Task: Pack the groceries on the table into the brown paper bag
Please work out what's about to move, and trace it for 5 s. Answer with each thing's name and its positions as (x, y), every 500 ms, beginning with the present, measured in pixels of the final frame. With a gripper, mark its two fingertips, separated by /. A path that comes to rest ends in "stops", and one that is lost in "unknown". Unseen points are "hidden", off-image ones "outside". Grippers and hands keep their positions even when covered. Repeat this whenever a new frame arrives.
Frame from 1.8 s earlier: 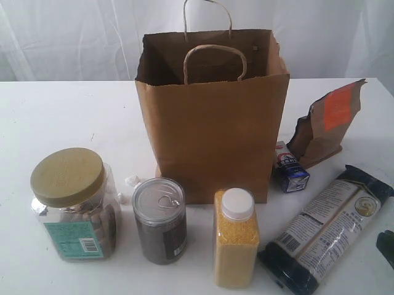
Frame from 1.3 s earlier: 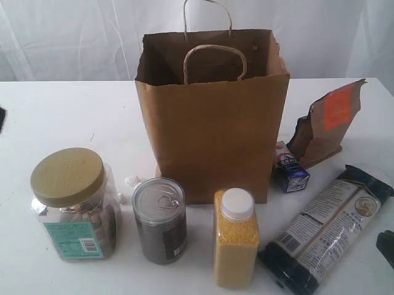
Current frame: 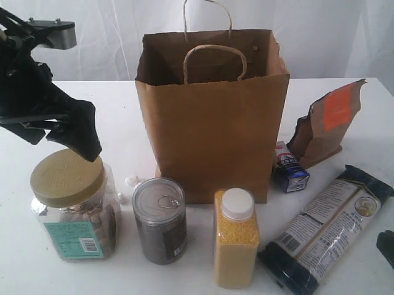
nut jar with gold lid: (76, 205) (76, 205) (76, 205) (76, 205) (77, 205) (77, 206) (78, 207) (78, 207) (78, 207) (78, 207) (76, 177)
left gripper: (94, 160)/(35, 143) (88, 164)/(32, 144) (89, 175)/(34, 154) (90, 175)/(35, 155) (92, 179)/(37, 158) (96, 186)/(40, 164) (98, 192)/(42, 169) (99, 193)/(42, 169) (99, 194)/(42, 170) (99, 194)/(42, 170) (95, 168)/(39, 139)

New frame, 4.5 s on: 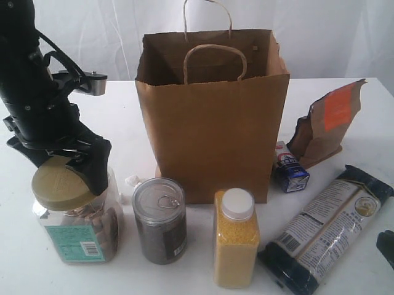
nut jar with gold lid: (78, 207) (76, 177) (59, 54) (64, 18) (103, 8) (140, 14) (178, 20) (190, 51) (189, 76) (186, 100) (179, 110)
brown paper bag: (212, 117) (212, 117) (212, 117) (212, 117) (212, 117) (212, 117) (212, 117) (212, 117) (211, 117) (205, 118) (196, 120)
left gripper: (99, 194)/(42, 170) (95, 168)/(39, 139) (80, 33)/(15, 5) outside outside outside outside outside (218, 45)/(171, 22) (211, 76)/(166, 52) (202, 89)/(157, 67)

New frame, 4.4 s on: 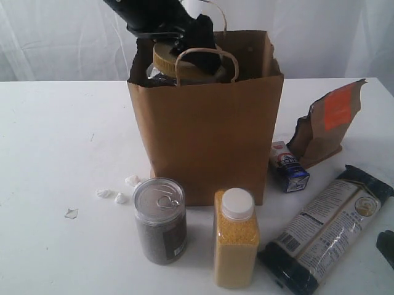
nut jar with gold lid: (188, 98) (180, 108) (172, 118) (165, 127) (157, 129) (149, 132) (141, 133) (134, 133) (126, 133) (124, 135) (123, 138)
brown paper bag: (206, 118) (198, 119) (190, 121) (180, 122) (165, 123) (151, 123) (141, 124) (135, 126) (130, 127) stops
small white lump: (104, 194) (104, 194) (104, 194) (103, 194) (95, 196) (88, 197) (82, 199) (77, 200) (73, 201) stops
small white lump: (121, 199) (121, 199) (121, 199) (119, 199) (110, 201) (100, 203) (94, 204) (89, 205) (85, 207) stops
small white lump: (132, 181) (131, 180) (130, 180) (127, 180) (114, 182) (101, 184) (92, 185) (88, 186) (83, 188) stops
left gripper: (213, 73)/(167, 49) (204, 86)/(159, 64) (195, 99)/(150, 79) (186, 109)/(141, 91) (177, 109)/(134, 90) (169, 109)/(126, 89) (159, 108)/(118, 89) (150, 106)/(108, 87) (140, 104)/(99, 86) (139, 106)/(97, 88) (137, 109)/(95, 91)

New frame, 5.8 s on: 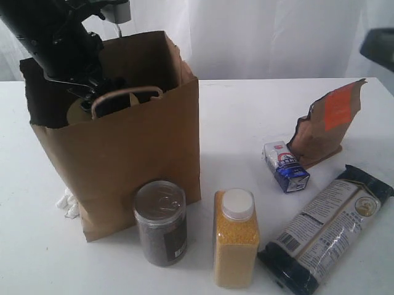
nut jar with gold lid: (112, 146) (111, 145) (110, 145) (109, 146) (106, 147) (102, 149) (102, 151) hidden hidden hidden hidden
brown paper bag: (118, 131) (113, 132) (113, 132) (113, 132) (113, 132) (112, 133) (111, 134) (108, 136) (106, 137) stops
small white lump: (62, 202) (57, 204) (57, 204) (56, 204) (56, 205) (54, 206) (51, 208) (46, 212) (42, 215) stops
small white lump: (73, 211) (70, 213) (70, 213) (70, 213) (69, 214) (68, 215) (66, 216) (63, 218) (61, 220) stops
small white lump: (70, 192) (65, 193) (65, 194) (65, 194) (64, 194) (62, 195) (60, 197) (57, 200) (54, 203) stops
left gripper: (121, 122)/(86, 101) (121, 121)/(86, 101) (119, 121)/(84, 101) (116, 122)/(82, 101) (111, 124)/(76, 103) (103, 129)/(69, 106) (104, 125)/(68, 103) (106, 110)/(67, 90) (107, 96)/(65, 77) (67, 44)/(33, 32) (37, 7)/(9, 0)
right gripper: (367, 37)/(362, 52) (232, 28)/(230, 44) (159, 51)/(154, 64) (123, 75)/(117, 86) (97, 92)/(93, 105) (86, 96)/(82, 110) (81, 90)/(77, 105) (71, 73)/(67, 88) (61, 56)/(56, 71) outside outside

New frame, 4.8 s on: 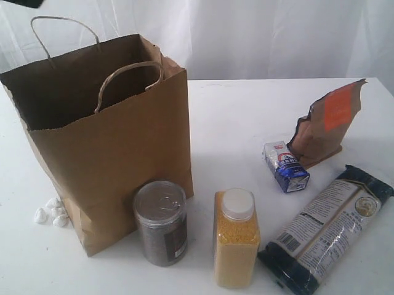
yellow grain bottle with white cap: (236, 238) (236, 238) (236, 238) (236, 238) (236, 238) (236, 238) (236, 238) (236, 238) (235, 238) (236, 213) (241, 155)
right gripper: outside outside outside (272, 111)/(328, 144) (259, 157)/(275, 197) (266, 192)/(276, 223) (260, 205)/(262, 230) (236, 185)/(226, 210) (216, 191)/(203, 212) (217, 186)/(209, 204) (231, 144)/(237, 161)

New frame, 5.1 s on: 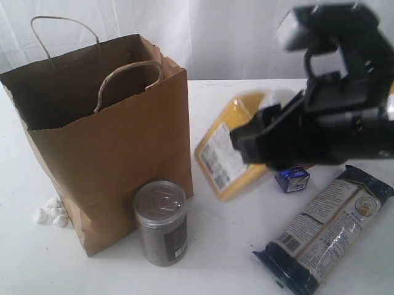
yellow grain bottle with white cap: (243, 143) (187, 1) (119, 32) (136, 84) (137, 108) hidden hidden hidden hidden hidden hidden
right gripper: (234, 135)/(243, 152) outside (80, 0)/(97, 12) (106, 47)/(94, 69) (111, 82)/(99, 101) (113, 88)/(101, 107) (105, 66)/(92, 86) outside outside outside (289, 66)/(299, 87)

